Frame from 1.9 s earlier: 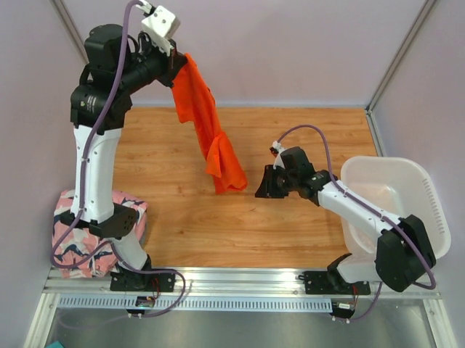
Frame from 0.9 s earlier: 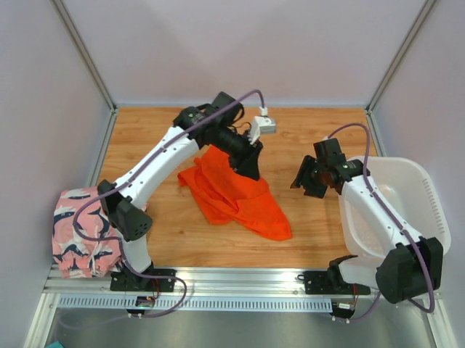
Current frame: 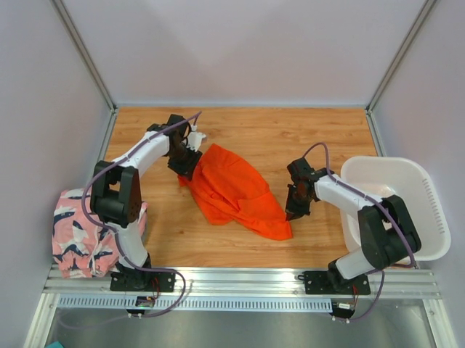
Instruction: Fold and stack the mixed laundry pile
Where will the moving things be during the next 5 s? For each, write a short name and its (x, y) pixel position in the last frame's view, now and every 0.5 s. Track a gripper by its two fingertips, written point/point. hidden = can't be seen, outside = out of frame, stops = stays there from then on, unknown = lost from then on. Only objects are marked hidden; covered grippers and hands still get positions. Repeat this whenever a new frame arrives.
orange t-shirt: (234, 193) (235, 191) (236, 190) (224, 141) (221, 86) (226, 113) (149, 176) (146, 194) (177, 184) (189, 181) (206, 171)
robot's left gripper: (183, 176)/(191, 180) (172, 172)/(178, 183) (185, 171)/(186, 173) (170, 134)/(170, 134) (115, 41)/(115, 41) (118, 77)/(118, 77) (98, 98)/(98, 98) (152, 114)/(152, 114) (172, 99)/(172, 99) (174, 110)/(174, 110) (156, 111)/(156, 111)
robot's right gripper: (287, 219)/(287, 219) (289, 209)/(289, 209) (290, 209)/(290, 209) (295, 147)/(295, 147) (316, 42)/(316, 42) (335, 75)/(335, 75) (374, 94)/(374, 94) (244, 173)/(255, 172) (209, 189)/(224, 184) (203, 198)/(216, 192) (230, 185)/(230, 185)

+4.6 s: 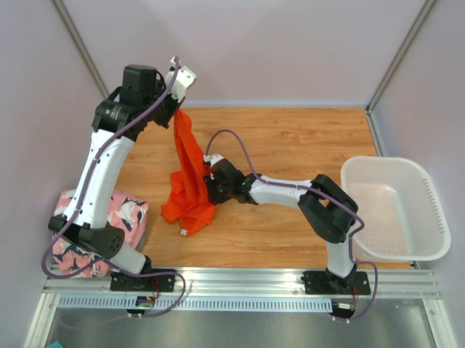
orange t-shirt: (190, 181) (210, 168) (211, 187) (224, 179) (228, 173) (228, 173) (229, 171) (239, 191) (240, 180) (240, 164) (240, 151)
robot's left gripper: (174, 111)/(174, 111) (142, 112)/(142, 112) (120, 128)/(120, 128) (169, 109)/(181, 122) (169, 165)/(177, 182) (161, 197)/(165, 214) (163, 205)/(163, 205) (139, 182)/(139, 182) (138, 104)/(138, 104) (124, 66)/(124, 66) (154, 185)/(154, 185)
robot's right gripper: (210, 199)/(215, 196) (238, 177)/(238, 177) (269, 166)/(269, 166) (260, 135)/(273, 132) (288, 183)/(297, 184) (278, 217)/(287, 221) (286, 213)/(286, 213) (306, 187)/(306, 187) (292, 94)/(292, 94) (322, 38)/(322, 38) (308, 184)/(308, 184)

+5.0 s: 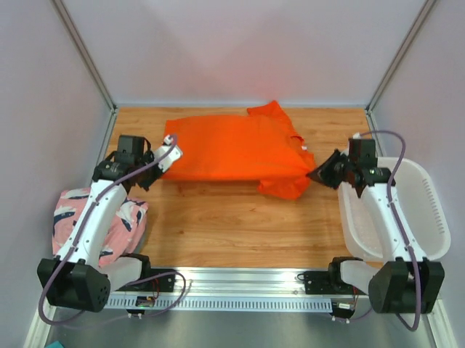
orange t-shirt: (240, 149) (239, 180) (238, 198) (236, 193) (234, 189) (232, 156) (228, 155) (228, 162) (227, 161) (226, 159) (225, 157)
robot's left gripper: (154, 178)/(154, 178) (155, 234)/(155, 234) (161, 213)/(161, 213) (159, 222)/(159, 222) (168, 198)/(168, 198) (172, 156)/(172, 156) (154, 183)/(154, 183) (156, 204)/(156, 204) (159, 189)/(159, 189) (159, 180)/(161, 181) (137, 161)/(148, 166)
robot's right gripper: (308, 175)/(308, 175) (305, 222)/(305, 222) (302, 212)/(302, 212) (307, 224)/(307, 224) (291, 207)/(291, 207) (281, 155)/(281, 155) (294, 176)/(294, 176) (286, 185)/(286, 185) (281, 164)/(281, 164) (282, 163)/(283, 163) (283, 153)/(293, 157)

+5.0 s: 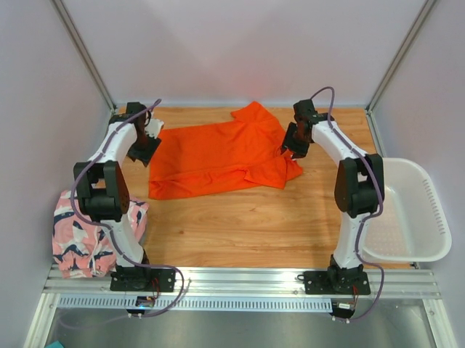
orange t-shirt: (225, 157) (225, 157) (225, 156) (225, 156) (225, 156) (225, 156) (225, 156) (226, 157) (236, 168) (243, 175) (243, 175)
robot's left gripper: (137, 161)/(148, 166) (157, 192)/(162, 195) (156, 197)/(161, 199) (155, 198)/(160, 201) (155, 198)/(160, 201) (155, 198)/(160, 201) (159, 192)/(167, 199) (161, 201)/(162, 203) (160, 210)/(160, 210) (161, 209)/(165, 214) (169, 130)/(181, 135)
robot's right gripper: (283, 153)/(293, 157) (282, 186)/(291, 189) (281, 185)/(281, 185) (279, 163)/(279, 163) (271, 145)/(271, 145) (265, 133)/(273, 138) (295, 165)/(305, 168) (298, 176)/(299, 176) (310, 204)/(310, 204) (307, 214)/(319, 219) (289, 141)/(301, 145)

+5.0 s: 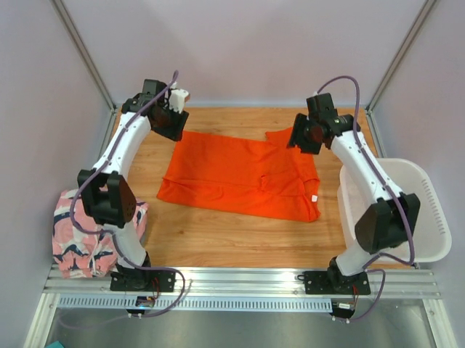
orange t-shirt: (243, 175) (243, 175) (243, 175) (243, 175) (243, 175) (242, 178) (238, 186) (236, 190) (235, 191) (235, 191) (234, 186)
robot's left gripper: (170, 133)/(181, 139) (170, 130)/(185, 130) (179, 132)/(192, 130) (189, 134)/(189, 134) (184, 133)/(184, 133) (180, 129)/(180, 129) (169, 158)/(169, 158) (162, 162)/(162, 162) (152, 169)/(163, 171) (169, 152)/(172, 153) (167, 177)/(169, 178)
robot's right gripper: (289, 146)/(302, 151) (302, 134)/(312, 139) (297, 133)/(305, 137) (299, 138)/(299, 138) (299, 135)/(299, 135) (300, 142)/(300, 142) (299, 187)/(299, 187) (300, 192)/(300, 192) (293, 201)/(303, 205) (304, 203)/(304, 203) (302, 203)/(302, 203)

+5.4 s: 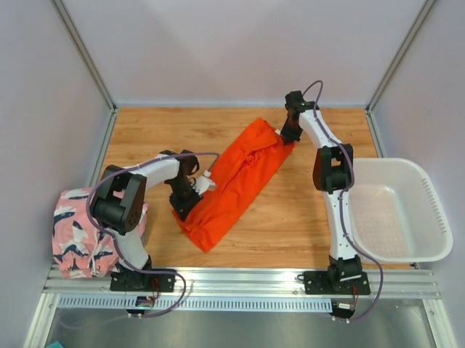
orange t-shirt: (234, 182) (235, 188) (235, 188) (235, 188) (241, 186) (247, 183) (247, 183) (247, 183) (247, 183) (247, 176) (247, 167)
robot's left gripper: (182, 218)/(184, 220) (191, 225)/(193, 231) (175, 211)/(181, 218) (179, 220)/(184, 226) (202, 232)/(206, 238) (206, 226)/(207, 235) (209, 236)/(201, 248) (218, 241)/(210, 251) (217, 240)/(216, 242) (222, 220)/(222, 220) (226, 177)/(226, 177)
robot's right gripper: (287, 144)/(287, 144) (280, 114)/(286, 116) (278, 163)/(287, 168) (288, 140)/(294, 145) (278, 128)/(278, 128) (283, 123)/(292, 131) (279, 219)/(289, 222) (268, 247)/(279, 249) (269, 247)/(269, 247) (267, 227)/(267, 227) (271, 184)/(271, 184)

